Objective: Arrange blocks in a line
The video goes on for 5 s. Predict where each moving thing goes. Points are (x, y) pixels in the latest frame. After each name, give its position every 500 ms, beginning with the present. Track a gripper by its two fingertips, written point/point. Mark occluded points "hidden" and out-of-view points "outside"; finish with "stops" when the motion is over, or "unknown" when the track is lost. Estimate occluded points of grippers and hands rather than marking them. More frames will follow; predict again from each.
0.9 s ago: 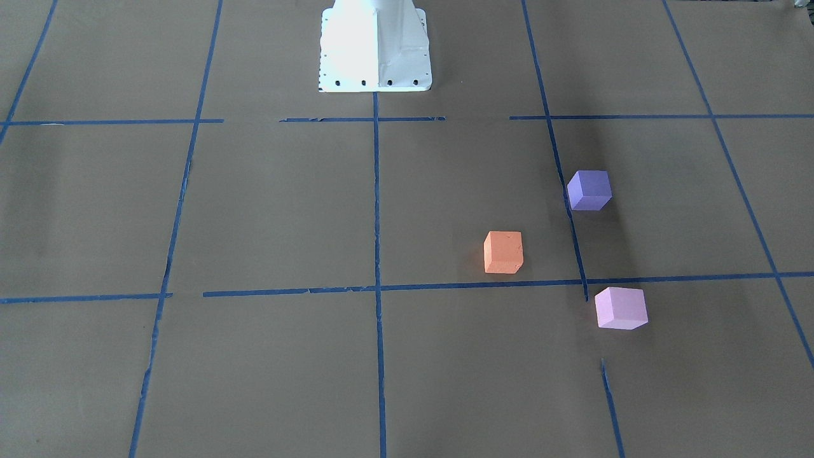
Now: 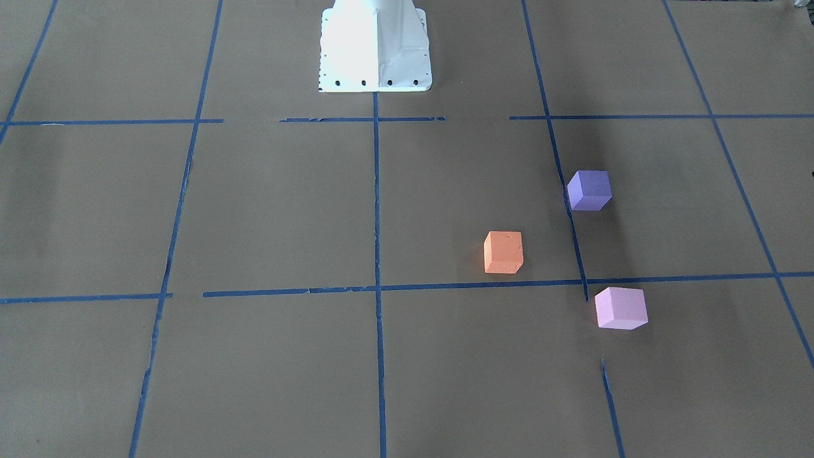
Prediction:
orange block: (504, 252) (504, 252) (504, 252) (504, 252) (503, 253) (525, 250) (558, 246) (591, 247) (609, 249) stops
robot's left gripper: outside (768, 227)/(721, 216) (623, 252)/(575, 242) (544, 254)/(498, 252) (525, 252)/(480, 251) (521, 253)/(481, 252) (539, 249)/(512, 248) (609, 246)/(583, 246) (617, 249)/(591, 250) (643, 248)/(600, 250) (734, 242)/(686, 242)

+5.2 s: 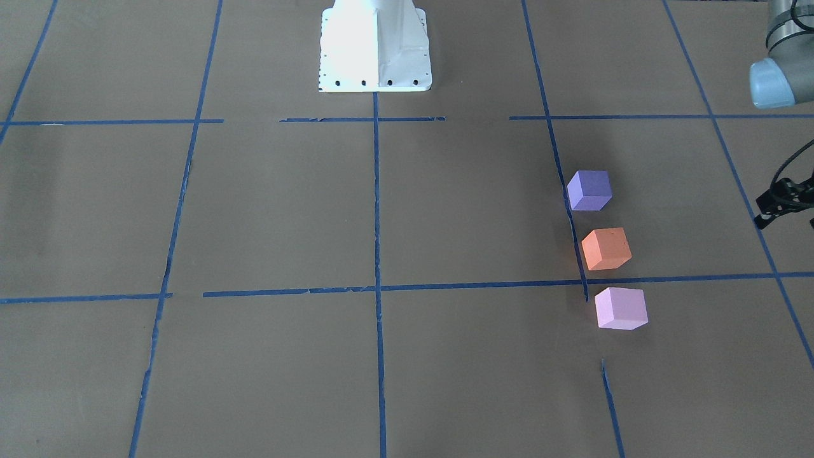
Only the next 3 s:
robot's left gripper: (808, 231)/(756, 228) outside outside stops

